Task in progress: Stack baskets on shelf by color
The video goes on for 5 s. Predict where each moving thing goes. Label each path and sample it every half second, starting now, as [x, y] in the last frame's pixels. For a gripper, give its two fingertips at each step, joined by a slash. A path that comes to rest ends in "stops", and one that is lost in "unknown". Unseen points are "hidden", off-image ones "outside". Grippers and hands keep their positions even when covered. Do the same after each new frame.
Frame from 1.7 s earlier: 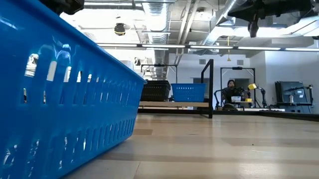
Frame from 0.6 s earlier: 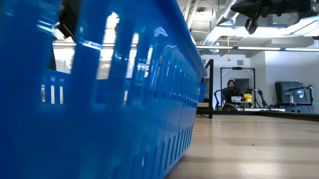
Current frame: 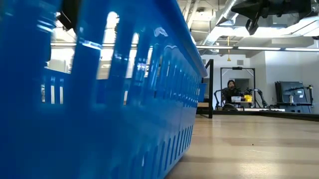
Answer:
blue slotted plastic basket: [87, 89] [87, 89] [83, 89] [117, 95] [159, 102] [180, 63] [178, 54] [167, 77] [165, 92] [174, 97] [181, 100]
left gripper: [48, 62]/[82, 57] [65, 73]/[97, 68] [62, 96]/[74, 93] [99, 102]/[106, 100] [147, 103]/[154, 101] [169, 65]/[174, 66] [168, 51]/[171, 53] [156, 69]/[160, 69] [154, 82]/[158, 82] [158, 89]/[162, 88] [165, 93]/[170, 92]

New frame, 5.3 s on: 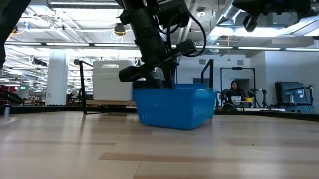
blue slotted plastic basket: [174, 108] [176, 108] [178, 108] [179, 108] [179, 108] [179, 108] [179, 108] [179, 108] [177, 107] [181, 85] [193, 30]
right gripper: [231, 4]/[233, 5] [226, 7]/[228, 8] [221, 10]/[223, 11] [216, 12]/[218, 13] [214, 38]/[218, 39] [217, 70]/[229, 72] [203, 84]/[224, 84] [211, 91]/[233, 91] [209, 105]/[222, 107] [208, 113]/[216, 116] outside

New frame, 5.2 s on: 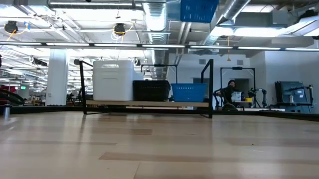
blue slotted plastic basket: [198, 7] [180, 36] [191, 25] [205, 9] [202, 16] [199, 23] [196, 32] [193, 47] [190, 62] [187, 64] [185, 74]
right gripper: outside [183, 44]/[185, 44] outside outside outside outside [204, 32]/[206, 33] [201, 46]/[203, 47] [198, 60]/[200, 60] [197, 63]/[199, 64] [197, 72]/[200, 72]

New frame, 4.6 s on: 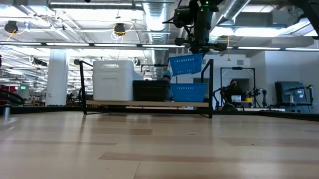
blue slotted plastic basket: [186, 64] [185, 76] [185, 78] [185, 83] [187, 90] stops
right gripper: [196, 63]/[199, 64] [197, 74]/[200, 75] [195, 75]/[200, 75] [193, 72]/[201, 72] [202, 59]/[209, 60] [221, 37]/[228, 39] outside outside outside outside outside

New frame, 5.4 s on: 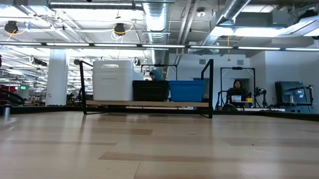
right gripper: outside [298, 57]/[317, 53] [305, 77]/[317, 76] outside outside outside outside outside outside [318, 88]/[318, 89] [318, 88]/[318, 89]

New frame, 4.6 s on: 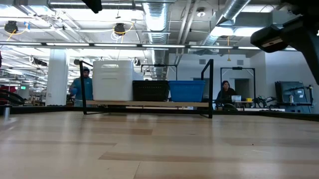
blue slotted plastic basket: hidden hidden hidden hidden hidden [259, 105] [176, 28] [169, 27] [180, 47] [176, 60] [184, 69]
left gripper: [96, 13]/[102, 10] [96, 13]/[102, 10] [96, 13]/[102, 10] [96, 13]/[102, 10] [96, 13]/[102, 10] [96, 13]/[102, 10] [96, 13]/[102, 10] [99, 12]/[104, 9] [102, 11]/[107, 8] stops
right gripper: [318, 88]/[318, 89] [318, 88]/[318, 89] [318, 94]/[318, 95] [318, 100]/[318, 100] [318, 107]/[318, 108] [275, 101]/[280, 103] [188, 29]/[192, 31] [183, 29]/[186, 31] [194, 48]/[196, 49] [191, 59]/[193, 60] [198, 67]/[201, 68]

